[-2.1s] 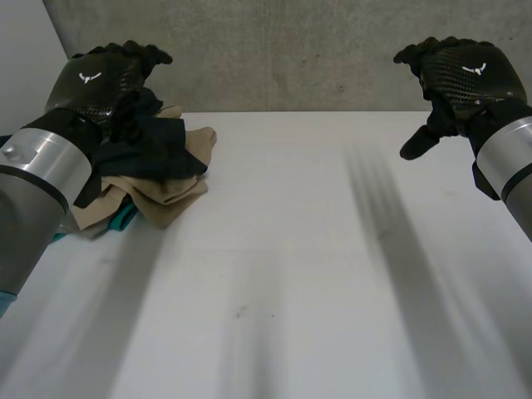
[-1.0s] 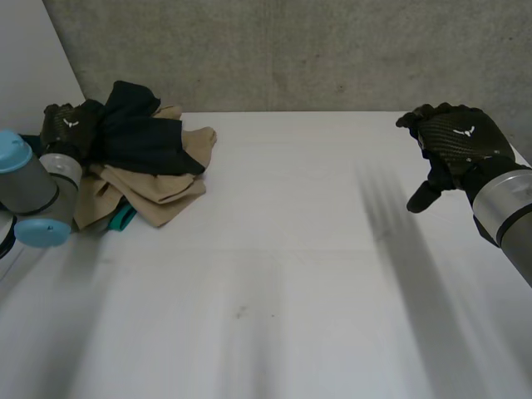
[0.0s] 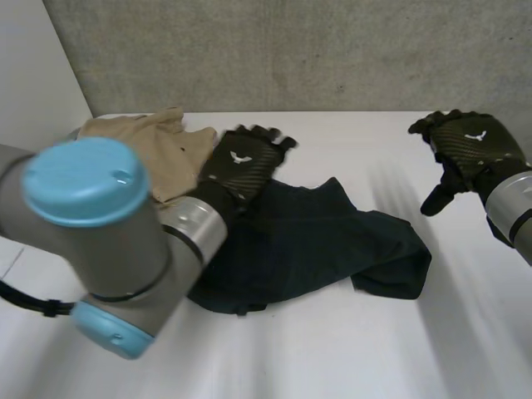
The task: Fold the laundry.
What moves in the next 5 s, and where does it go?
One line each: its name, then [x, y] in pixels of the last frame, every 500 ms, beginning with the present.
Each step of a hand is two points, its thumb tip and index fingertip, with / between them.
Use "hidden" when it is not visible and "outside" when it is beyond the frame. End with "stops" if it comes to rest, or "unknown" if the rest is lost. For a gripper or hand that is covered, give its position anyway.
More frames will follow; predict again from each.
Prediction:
dark navy shorts: [293, 245] [293, 245] [294, 235] [295, 222] [314, 264] [314, 264] [318, 235] [332, 222] [344, 159] [356, 145] [363, 172]
left robot hand: [264, 229]/[295, 144] [192, 252]/[212, 203] [267, 224]/[291, 173] [378, 183]/[410, 122] [234, 165]/[260, 67] [165, 261]/[183, 188] [169, 249]/[186, 176] [219, 237]/[233, 182] [214, 124]/[219, 86] [210, 136]/[215, 77] [224, 200]/[231, 129]
right robot hand: [425, 211]/[411, 131] [405, 251]/[374, 176] [415, 251]/[386, 177] [434, 241]/[410, 167] [433, 213]/[402, 133] [283, 242]/[254, 175] [285, 176]/[265, 132] [322, 142]/[294, 106] [396, 69]/[371, 44] [410, 89]/[386, 57] [390, 135]/[362, 90]

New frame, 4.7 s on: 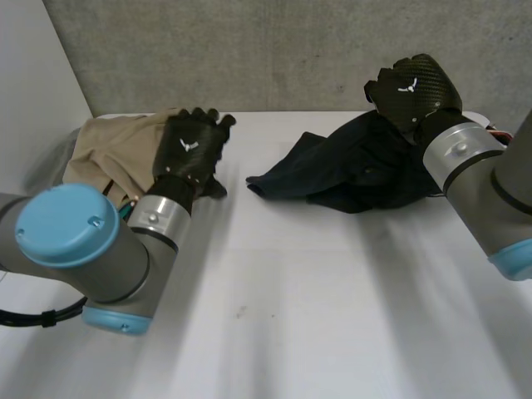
dark navy shorts: [362, 166] [365, 176] [368, 185] [353, 147] [335, 96] [316, 46] [308, 180] [302, 254] [299, 262] stops
left robot hand: [223, 195]/[233, 121] [224, 204]/[230, 135] [226, 213]/[227, 149] [218, 156]/[217, 108] [207, 81]/[206, 54] [196, 7]/[195, 0] [223, 227]/[230, 194] [221, 250]/[223, 212] [219, 231]/[225, 195] [214, 220]/[228, 182] [201, 260]/[223, 203]
right robot hand: [395, 137]/[369, 96] [387, 133]/[357, 87] [380, 130]/[345, 78] outside outside outside [406, 208]/[387, 177] [427, 297]/[401, 265] [432, 302]/[404, 266] [430, 294]/[403, 255] [429, 290]/[402, 251]

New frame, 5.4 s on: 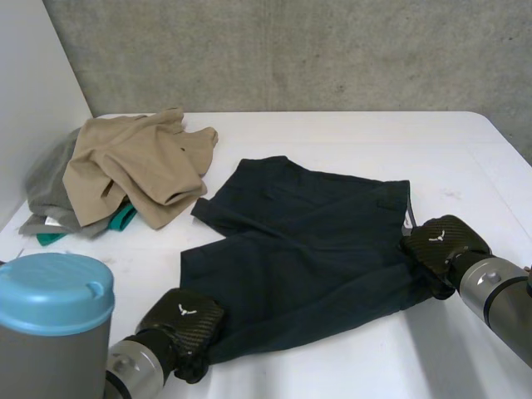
dark navy shorts: [298, 259] [328, 295] [351, 228] [342, 231] [362, 236] [363, 242] [331, 246] [330, 247] [329, 248] [331, 246] [360, 224]
left robot hand: [202, 366]/[223, 324] [214, 378]/[229, 349] [249, 145]/[226, 128] [251, 169]/[252, 125] [241, 191]/[255, 128] [228, 201]/[244, 129] [251, 208]/[268, 140] [292, 223]/[319, 158] [293, 229]/[336, 147] [293, 236]/[350, 142] [294, 244]/[350, 153]
right robot hand: [429, 284]/[402, 246] [482, 339]/[446, 301] [455, 210]/[434, 184] [448, 270]/[429, 212] [484, 269]/[462, 214] [420, 260]/[395, 229] [314, 264]/[291, 226] [384, 246]/[368, 177] [383, 268]/[372, 196] [383, 279]/[377, 212] [401, 236]/[400, 198]

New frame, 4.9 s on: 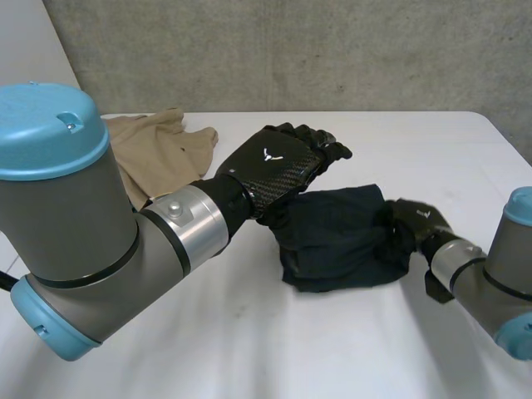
dark navy shorts: [342, 238] [432, 168] [494, 166] [495, 169] stops
tan shorts: [140, 166] [140, 166] [140, 166] [140, 165] [141, 163] [220, 217] [263, 257] [269, 263] [271, 265] [275, 270] [278, 277]
left robot hand: [293, 246]/[349, 155] [295, 238]/[353, 145] [296, 243]/[352, 153] [237, 222]/[272, 160] [178, 201]/[192, 167] [281, 277]/[321, 219] [225, 235]/[261, 153] [174, 255]/[196, 181] [170, 262]/[185, 192] [167, 255]/[183, 186] [165, 253]/[181, 187]
right robot hand: [385, 253]/[382, 214] [468, 170]/[470, 137] outside outside [396, 239]/[360, 170] [412, 223]/[380, 152] [397, 221]/[367, 150] [358, 237]/[324, 181] [360, 244]/[326, 209] [365, 229]/[329, 188] [357, 205]/[313, 141]

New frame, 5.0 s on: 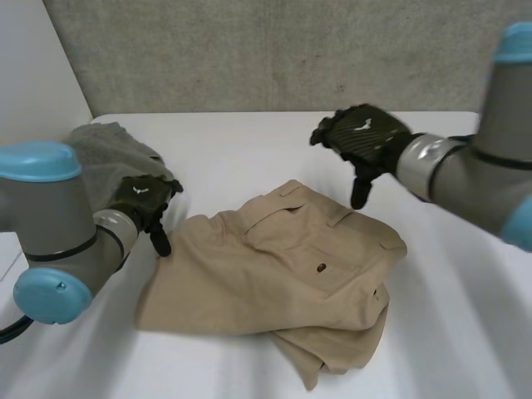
tan shorts: [278, 277] [280, 240] [295, 58] [285, 150] [279, 218] [284, 246] [291, 265] stops
left robot hand: [165, 253]/[181, 187] [170, 244]/[181, 212] outside [208, 199]/[223, 162] [201, 287]/[215, 259] [217, 264]/[238, 231] [240, 207]/[268, 167] [227, 204]/[249, 168] [205, 214]/[218, 185] [199, 225]/[215, 186] [190, 222]/[203, 185]
right robot hand: [357, 205]/[313, 141] [307, 233]/[269, 181] outside [351, 193]/[328, 158] [369, 263]/[341, 236] [387, 302]/[356, 276] [404, 327]/[370, 302] [406, 331]/[372, 306] stops

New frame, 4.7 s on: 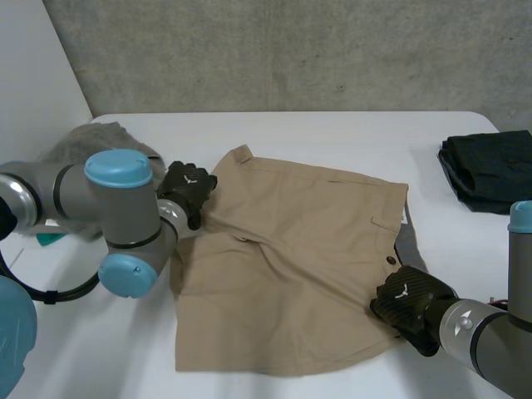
tan shorts: [292, 264] [292, 266] [289, 261] [290, 258] [293, 256] [298, 255] [303, 251] [307, 257] [323, 250] [337, 215] [348, 222]
left robot hand: [195, 226]/[214, 181] [186, 219]/[195, 188] [183, 253]/[203, 186] [195, 322]/[215, 258] [203, 348]/[222, 291] [202, 320]/[221, 268] [199, 303]/[218, 250] [202, 310]/[223, 262] [217, 259]/[222, 228] [228, 157]/[214, 128] [227, 193]/[231, 140]
right robot hand: [407, 333]/[373, 307] [405, 330]/[371, 303] [397, 298]/[368, 262] [393, 291]/[370, 253] [396, 302]/[372, 264] [416, 316]/[381, 268] [427, 312]/[392, 256] [431, 323]/[404, 284] [442, 275]/[417, 239] [430, 210]/[410, 177] [460, 226]/[440, 191]

